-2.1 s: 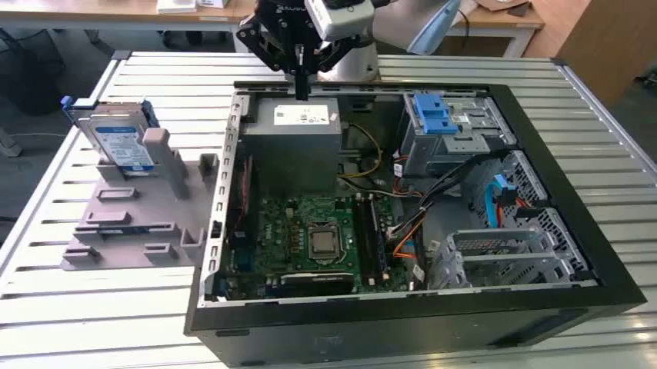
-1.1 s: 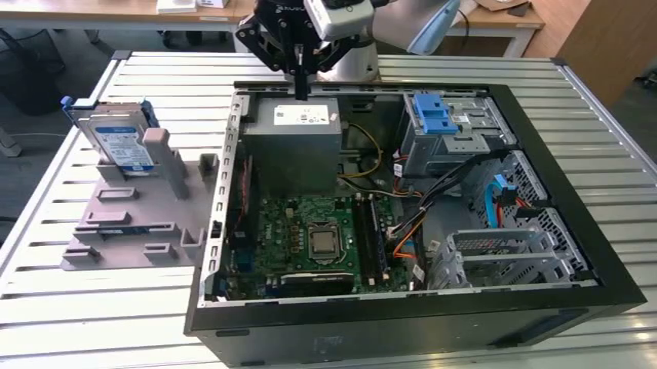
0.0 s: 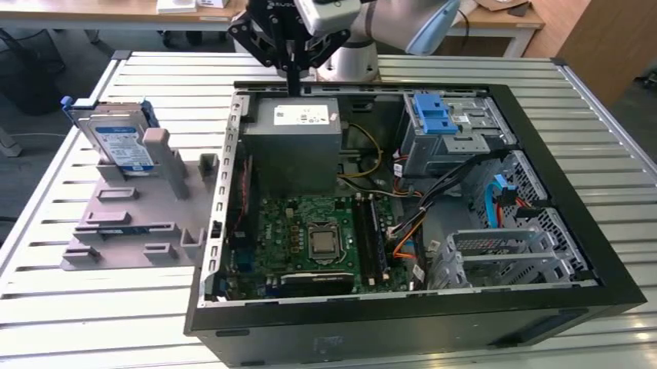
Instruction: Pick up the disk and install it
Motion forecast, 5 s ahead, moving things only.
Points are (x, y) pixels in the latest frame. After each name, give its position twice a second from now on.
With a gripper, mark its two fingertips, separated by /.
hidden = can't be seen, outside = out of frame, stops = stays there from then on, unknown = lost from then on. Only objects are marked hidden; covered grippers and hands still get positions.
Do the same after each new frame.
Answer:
gripper: (297, 93)/(297, 93) (289, 91)/(289, 91) (287, 90)/(286, 90) (287, 90)/(286, 90) (283, 90)/(283, 90) (279, 90)/(278, 90) (277, 90)/(277, 90) (271, 90)/(271, 90) (265, 90)/(265, 90) (260, 90)/(259, 90) (254, 90)/(254, 90)

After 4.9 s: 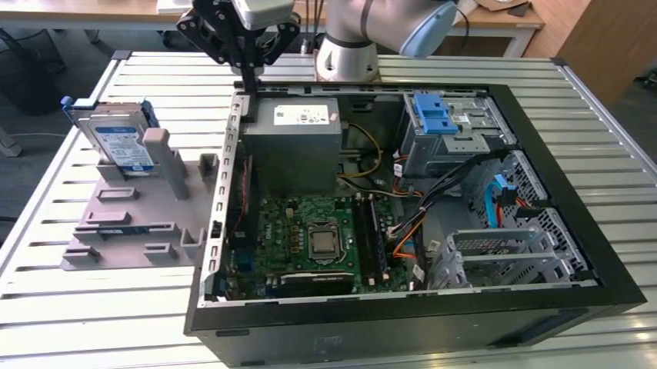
gripper: (255, 90)/(255, 90) (250, 90)/(250, 90) (249, 90)/(248, 90) (248, 90)/(247, 90) (247, 90)/(247, 90) (246, 90)/(246, 90) (245, 90)/(244, 90) (243, 90)/(243, 90) (241, 90)/(240, 90) stops

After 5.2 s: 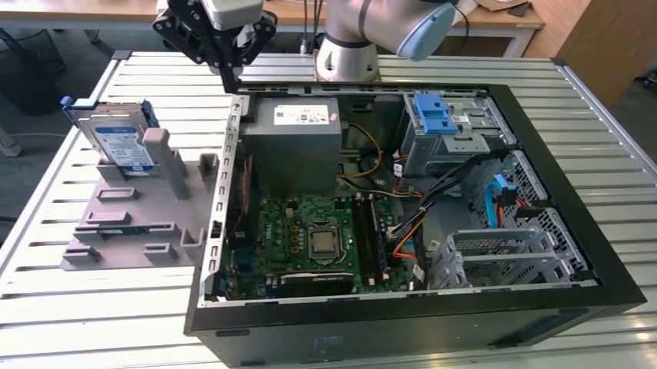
gripper: (236, 90)/(235, 90) (234, 89)/(233, 89) (232, 89)/(232, 89) (230, 87)/(229, 87) (223, 87)/(223, 87) (217, 87)/(217, 87) (211, 87)/(211, 87) (205, 86)/(204, 86) (199, 86)/(199, 86) (196, 87)/(195, 87) (192, 87)/(192, 87)

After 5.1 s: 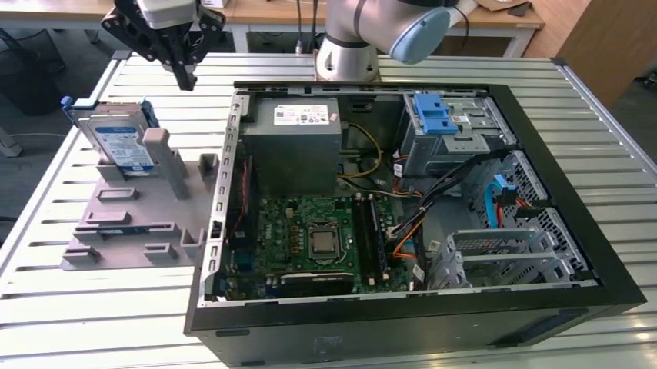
gripper: (192, 87)/(191, 87) (188, 87)/(188, 87) (185, 87)/(185, 87) (182, 87)/(181, 87) (178, 87)/(178, 87) (175, 87)/(174, 87) (171, 87)/(170, 87) (167, 87)/(167, 87) (163, 87)/(163, 87) (159, 87)/(159, 87) (155, 87)/(155, 87)

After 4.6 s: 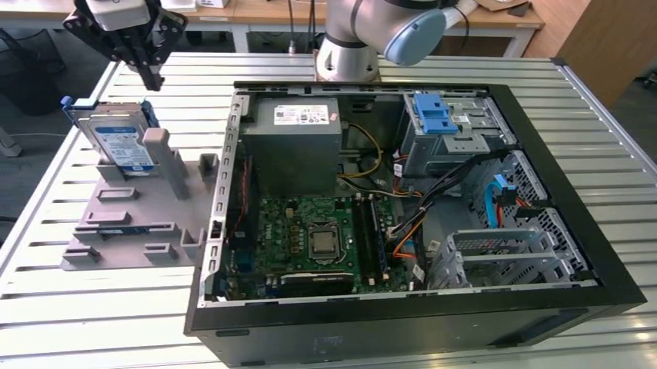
gripper: (159, 87)/(158, 87) (155, 87)/(154, 86) (151, 86)/(150, 86) (147, 86)/(146, 86) (142, 86)/(142, 86) (138, 86)/(138, 86) (134, 85)/(133, 85) (130, 85)/(129, 85) (125, 85)/(125, 85) (121, 85)/(120, 85) (120, 85)/(119, 85)

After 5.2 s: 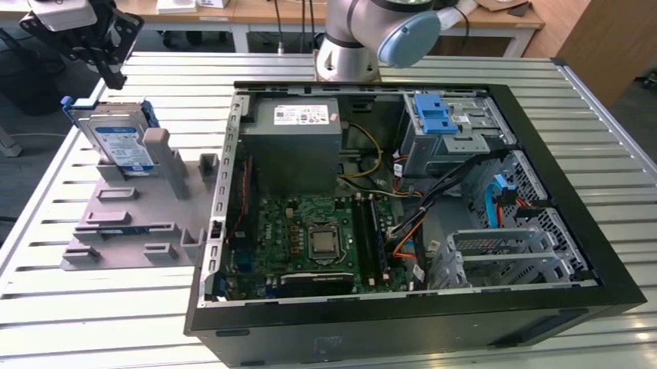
gripper: (120, 85)/(119, 85) (119, 85)/(119, 85) (117, 86)/(117, 86) (113, 87)/(113, 87) (110, 88)/(109, 88) (105, 88)/(105, 88) (100, 87)/(100, 87) (100, 87)/(99, 87) (95, 87)/(95, 87) (88, 87)/(88, 87) (84, 87)/(83, 87)

